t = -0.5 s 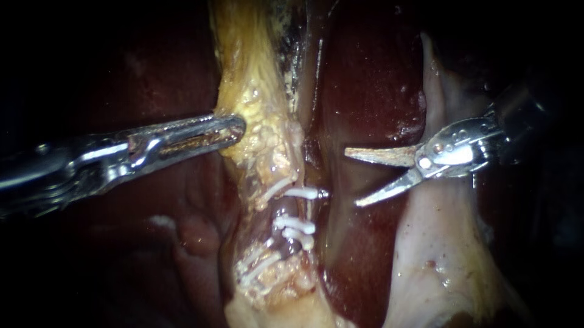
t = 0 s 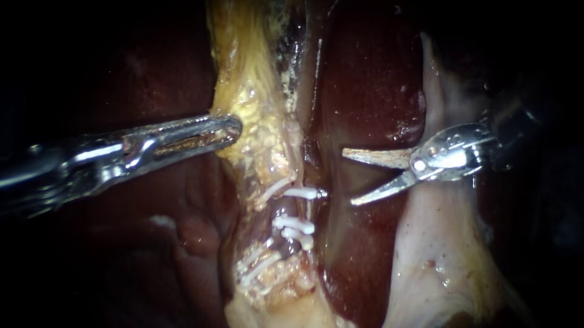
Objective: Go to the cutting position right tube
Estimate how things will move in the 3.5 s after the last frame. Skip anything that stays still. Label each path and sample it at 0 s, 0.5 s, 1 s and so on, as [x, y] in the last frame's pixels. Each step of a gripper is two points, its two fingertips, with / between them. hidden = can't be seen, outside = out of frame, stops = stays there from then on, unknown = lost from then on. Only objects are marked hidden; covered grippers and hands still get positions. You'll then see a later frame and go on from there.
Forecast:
yellowish gallbladder tissue: [257, 93] [246, 93] [234, 93] [231, 93] stops
left gripper: [240, 122]/[237, 134] [213, 116]/[210, 129] [186, 110]/[183, 124] [179, 109]/[176, 122] stops
right gripper: [341, 152]/[351, 202] [318, 174]/[326, 217] [295, 195]/[300, 232] [276, 199]/[277, 233] [261, 202]/[263, 233] [256, 204]/[253, 230] [255, 204]/[251, 228] [255, 204]/[251, 226]

